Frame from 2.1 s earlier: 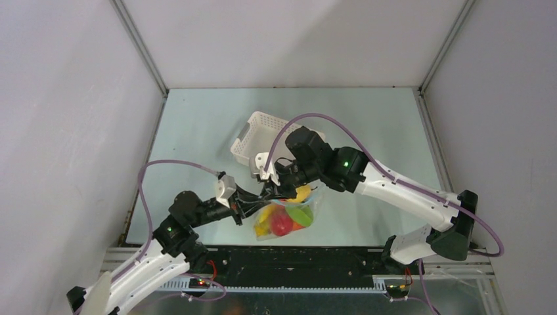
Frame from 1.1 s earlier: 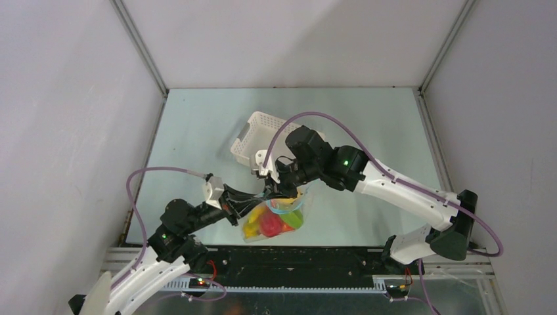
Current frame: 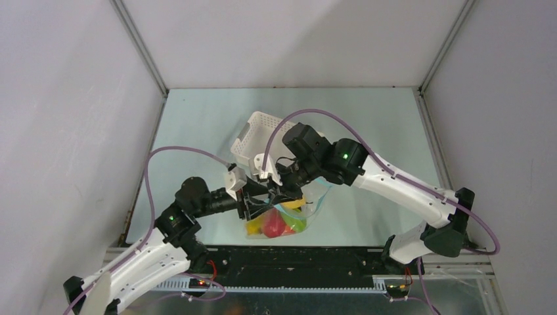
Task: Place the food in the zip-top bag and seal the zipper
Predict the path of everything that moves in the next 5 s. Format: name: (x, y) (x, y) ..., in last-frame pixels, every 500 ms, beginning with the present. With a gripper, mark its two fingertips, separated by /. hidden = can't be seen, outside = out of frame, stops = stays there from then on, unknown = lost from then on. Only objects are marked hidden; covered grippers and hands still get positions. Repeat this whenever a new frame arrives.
clear zip-top bag with blue zipper and toy food: (284, 211) (276, 216) (275, 216) (274, 218) (273, 219) (273, 218) (275, 217) (274, 220) (274, 219) (275, 214) (276, 207)
robot's left gripper: (272, 190)/(276, 204) (268, 196)/(268, 196) (265, 196)/(265, 196) (265, 200)/(265, 200) (264, 200)/(264, 200) (259, 197)/(259, 197) (258, 180)/(267, 199) (264, 179)/(272, 195) (273, 193)/(273, 193) (255, 191)/(255, 191) (255, 189)/(255, 189)
robot's right gripper: (269, 204)/(268, 202) (265, 198)/(264, 196) (262, 197)/(262, 195) (264, 200)/(264, 198) (265, 200)/(265, 198) (274, 197)/(274, 195) (281, 197)/(281, 196) (277, 199)/(277, 198) (276, 198)/(276, 196) (277, 188)/(277, 186) (292, 183)/(292, 182)

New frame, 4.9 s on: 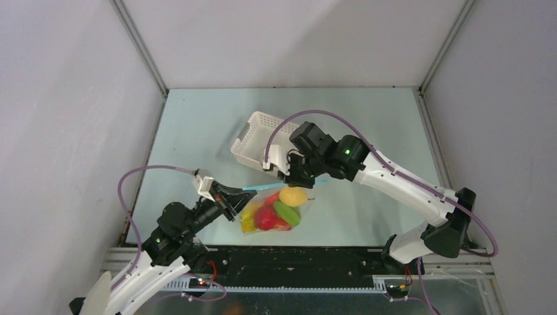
clear zip-top bag with blue zipper and toy food: (276, 207) (278, 205) (279, 204) (281, 202) (294, 195) (344, 165) (371, 147) (359, 157) (348, 173) stops
robot's left gripper: (255, 190)/(255, 190) (251, 189)/(251, 189) (248, 188)/(248, 188) (248, 188)/(248, 188) (254, 186)/(254, 186) (246, 165)/(263, 176) (230, 166)/(248, 175) (228, 170)/(246, 178) (228, 171)/(246, 179) (221, 173)/(240, 177) (185, 174)/(208, 159)
robot's right gripper: (290, 184)/(290, 182) (305, 181)/(305, 179) (320, 180)/(320, 178) (327, 177)/(327, 176) (331, 174)/(332, 173) (376, 135)/(377, 134) (407, 116)/(408, 115) (351, 164)/(352, 163) (332, 203)/(336, 198) (330, 181)/(357, 172) (397, 153)/(423, 167)

